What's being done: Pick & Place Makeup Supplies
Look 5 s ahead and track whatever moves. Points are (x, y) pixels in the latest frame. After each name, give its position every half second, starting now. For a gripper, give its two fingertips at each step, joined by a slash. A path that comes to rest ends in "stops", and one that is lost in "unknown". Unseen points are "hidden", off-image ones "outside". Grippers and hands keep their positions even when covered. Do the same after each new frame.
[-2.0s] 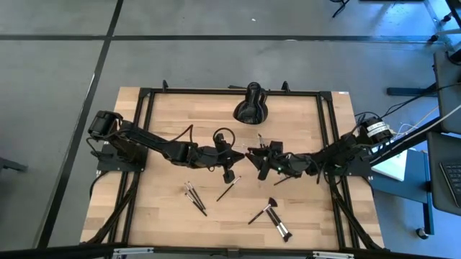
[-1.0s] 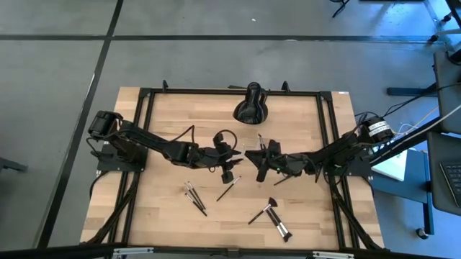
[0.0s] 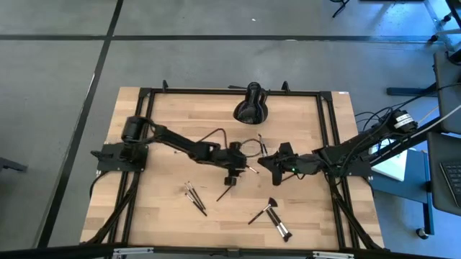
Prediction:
thin black makeup brush: (246, 166) (245, 165) (245, 165) (244, 167) (244, 169) (244, 166) (246, 155) (250, 153) (250, 156) (250, 160) (256, 163)
thick black and silver makeup brush: (262, 145) (260, 143) (258, 142) (256, 141) (254, 141) (248, 140) stops
robot's left gripper: (246, 165)/(245, 171) (250, 164)/(248, 171) (243, 163)/(243, 169) (239, 169)/(239, 172) (237, 171)/(237, 172) (241, 166)/(241, 167) (240, 153)/(240, 154) (246, 156)/(246, 157) stops
robot's right gripper: (257, 161)/(258, 160) (258, 166)/(259, 164) (258, 166)/(259, 164) (258, 167)/(258, 165) (258, 167)/(258, 165) (259, 164)/(259, 162) (261, 163)/(262, 159) (247, 162)/(250, 157) (250, 155)/(253, 151) (249, 153)/(251, 150) (248, 146)/(249, 145)

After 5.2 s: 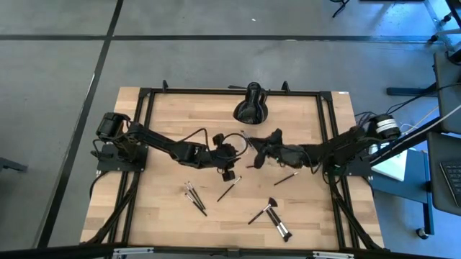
thin black makeup brush: (260, 165) hidden hidden hidden hidden hidden hidden hidden hidden hidden (262, 156)
clear plastic cup: (247, 146) (246, 147) (244, 147) (243, 148) (241, 149) (240, 149) (238, 150) (237, 152) (235, 152) stops
robot's left gripper: (238, 152)/(240, 158) (240, 155)/(242, 162) (264, 154)/(264, 161) (272, 153)/(272, 160) (266, 152)/(266, 158) (264, 157)/(264, 161) (269, 155)/(269, 159) (278, 148)/(278, 152) (270, 149)/(270, 155) (265, 153)/(265, 157) (264, 157)/(264, 158)
robot's right gripper: (249, 139)/(250, 138) (250, 144)/(251, 143) (263, 148)/(264, 147) (269, 151)/(270, 149) (270, 150)/(271, 149) (270, 153)/(271, 151) (270, 152)/(271, 150) (276, 152)/(277, 151) (277, 156)/(278, 154) stops

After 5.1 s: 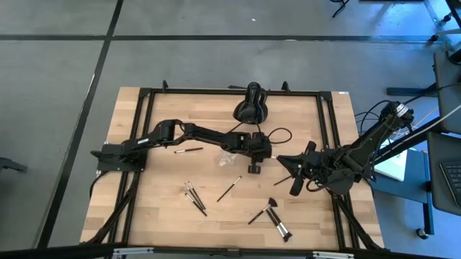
thin black makeup brush: (262, 156) (264, 153) (264, 147) (261, 145) (260, 145) (260, 145) (261, 145) (264, 145) (267, 145) hidden hidden
robot's left gripper: (264, 158)/(264, 158) (267, 159)/(267, 160) (261, 143)/(261, 143) (259, 144)/(259, 145) (261, 146)/(261, 147) (261, 145)/(262, 146) (261, 145)/(261, 145) (264, 144)/(264, 145) (265, 146)/(266, 147) (265, 145)/(266, 147) (235, 140)/(236, 143)
robot's right gripper: (278, 158)/(278, 156) (286, 151)/(287, 149) (283, 155)/(285, 152) (276, 151)/(279, 149) (264, 147)/(268, 145) (263, 147)/(266, 145) (263, 148)/(266, 147) (267, 143)/(269, 142) (267, 142)/(269, 141) (269, 140)/(269, 139) (245, 138)/(246, 137)

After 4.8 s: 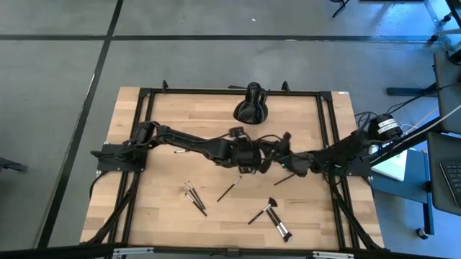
thick black and silver makeup brush: hidden hidden (238, 141) (238, 141) (238, 141) (237, 141) (237, 142) (239, 147) (242, 152) stops
robot's left gripper: (248, 143)/(249, 147) (220, 139)/(221, 142) (203, 135)/(205, 138) (204, 147)/(206, 151) (215, 171)/(216, 174) (216, 169)/(218, 172) (215, 167)/(216, 171) (209, 164)/(211, 167) (204, 157)/(206, 160) (197, 152)/(199, 155) (186, 153)/(188, 156)
robot's right gripper: (255, 140)/(256, 139) (235, 136)/(236, 134) (236, 138)/(237, 136) (238, 143)/(241, 136) (253, 145)/(257, 139) (252, 140)/(257, 136) (250, 137)/(254, 133) (247, 151)/(251, 146) (255, 168)/(258, 163) (266, 181)/(270, 176) (264, 183)/(268, 178)

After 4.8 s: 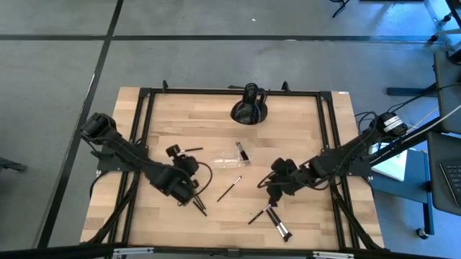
robot's left gripper: (193, 157)/(195, 160) (179, 149)/(180, 152) (184, 157)/(184, 158) (186, 152)/(186, 153) (184, 145)/(186, 149) (183, 148)/(185, 152) (183, 146)/(185, 150) (182, 147)/(184, 151) (182, 149)/(184, 153) (183, 150)/(183, 152) (187, 152)/(187, 153)
robot's right gripper: (265, 184)/(268, 179) (264, 182)/(267, 177) (262, 178)/(265, 173) (263, 182)/(267, 177) (263, 180)/(266, 175) (263, 180)/(266, 175) (263, 180)/(266, 175) (263, 180)/(266, 175) (263, 180)/(266, 175) (262, 180)/(266, 175) (252, 175)/(254, 169)

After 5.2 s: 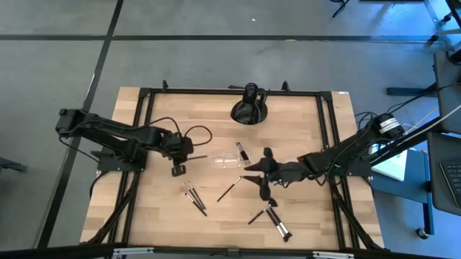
thin black makeup brush: (193, 158) (198, 162) (202, 165) (203, 165) (203, 165) (206, 164) (211, 160) (187, 160) hidden hidden hidden
robot's left gripper: (187, 159)/(187, 160) (196, 166)/(196, 167) (200, 166)/(200, 167) (202, 167)/(202, 167) (202, 166)/(202, 167) (205, 157)/(206, 163) (198, 151)/(199, 159) (194, 149)/(196, 157) (180, 146)/(184, 150) (169, 140)/(174, 144) (166, 141)/(170, 144)
robot's right gripper: (243, 177)/(244, 170) (216, 177)/(216, 168) (202, 171)/(201, 165) (205, 166)/(204, 162) (205, 163)/(205, 163) (208, 165)/(208, 164) (213, 161)/(213, 160) (229, 154)/(229, 153) (227, 168)/(228, 164) (232, 169)/(233, 165) (234, 170)/(236, 166)

